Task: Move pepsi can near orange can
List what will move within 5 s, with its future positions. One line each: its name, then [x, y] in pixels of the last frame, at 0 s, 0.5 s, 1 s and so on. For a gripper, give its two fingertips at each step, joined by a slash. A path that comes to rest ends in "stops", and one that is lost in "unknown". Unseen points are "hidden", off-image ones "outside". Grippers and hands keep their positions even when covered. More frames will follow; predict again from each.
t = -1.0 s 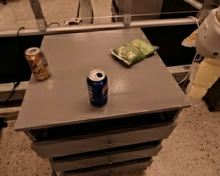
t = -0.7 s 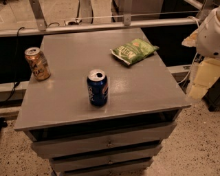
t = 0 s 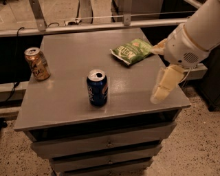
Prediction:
blue pepsi can: [98, 88] [98, 88] [98, 88] [98, 88] [98, 88] [101, 85] [107, 81] [102, 79] [91, 73] [79, 65] [70, 62]
robot gripper: [154, 101]/[151, 51] [129, 105]/[128, 58] [111, 108]/[112, 64] [99, 107]/[103, 69] [91, 100]/[97, 75] [94, 91]/[100, 75] [100, 86]/[105, 71] [96, 85]/[101, 69] [85, 79]/[90, 64] [73, 70]/[79, 56] [64, 66]/[70, 53]

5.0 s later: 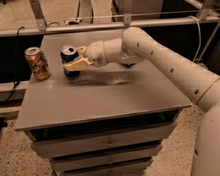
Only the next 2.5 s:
blue pepsi can: [70, 62] [62, 62] [57, 62] [55, 63] stops
robot gripper: [64, 66]/[70, 53] [56, 66]/[61, 53] [51, 67]/[57, 53] [49, 68]/[55, 54] [49, 75]/[56, 52] [59, 74]/[64, 46]

